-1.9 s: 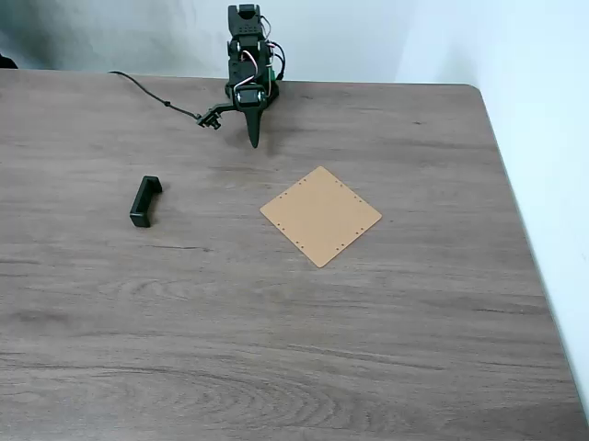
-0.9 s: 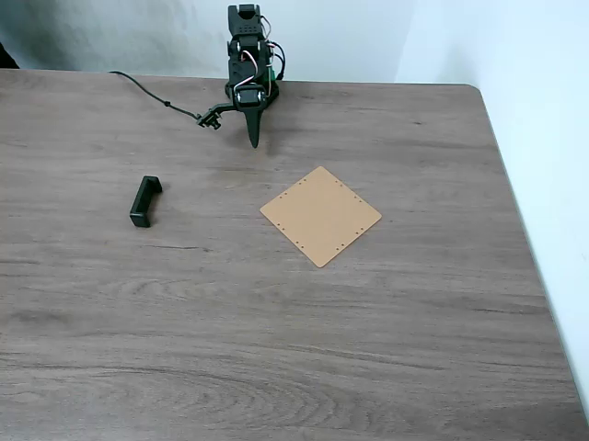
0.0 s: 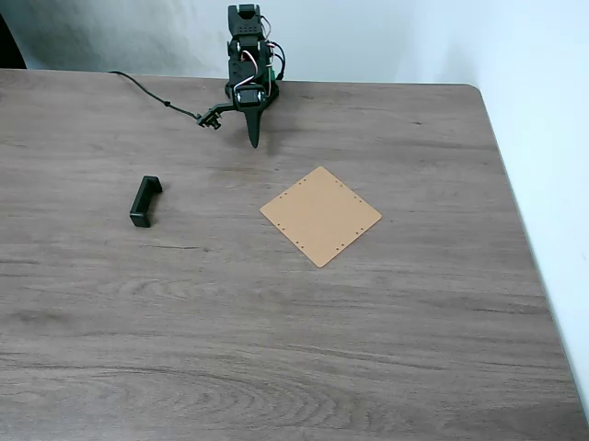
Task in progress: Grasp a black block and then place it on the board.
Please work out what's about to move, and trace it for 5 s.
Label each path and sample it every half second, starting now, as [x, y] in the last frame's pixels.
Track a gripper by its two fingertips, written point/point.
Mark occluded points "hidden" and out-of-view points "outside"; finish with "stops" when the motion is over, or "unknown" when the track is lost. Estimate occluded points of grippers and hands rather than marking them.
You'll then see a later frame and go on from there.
black robot gripper: [255, 148]/[255, 146] [255, 148]/[255, 146] [251, 147]/[252, 145] [224, 142]/[226, 141] [179, 145]/[187, 147] [147, 152]/[172, 164] [120, 158]/[154, 172] [109, 165]/[144, 179] [122, 177]/[159, 187] stops

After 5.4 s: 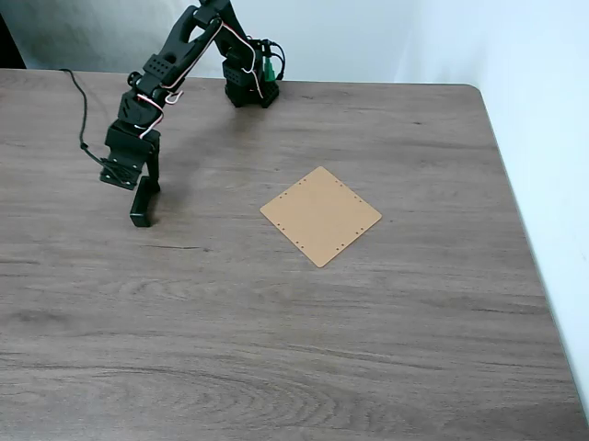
black clamp-shaped block: [144, 201] [129, 197] [135, 193] [200, 182] [258, 176] [288, 177] [295, 191] [299, 205] [306, 212] [313, 209] [314, 209]
black robot gripper: [122, 184]/[155, 192] [119, 184]/[140, 191] [134, 181]/[149, 186] [201, 172]/[214, 174] [258, 166]/[271, 166] [286, 168]/[299, 168] [292, 181]/[305, 181] [297, 196]/[310, 196] [304, 203]/[316, 203] [309, 199]/[323, 198] [305, 187]/[323, 188]

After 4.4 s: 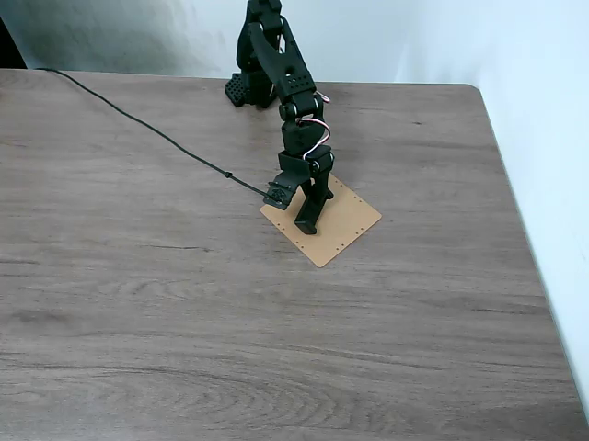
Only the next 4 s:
black robot gripper: [310, 201]/[323, 200] [306, 189]/[323, 190] [301, 177]/[322, 180] [290, 167]/[309, 169] [276, 158]/[287, 158] [262, 148]/[265, 147] [256, 145]/[256, 143] stops

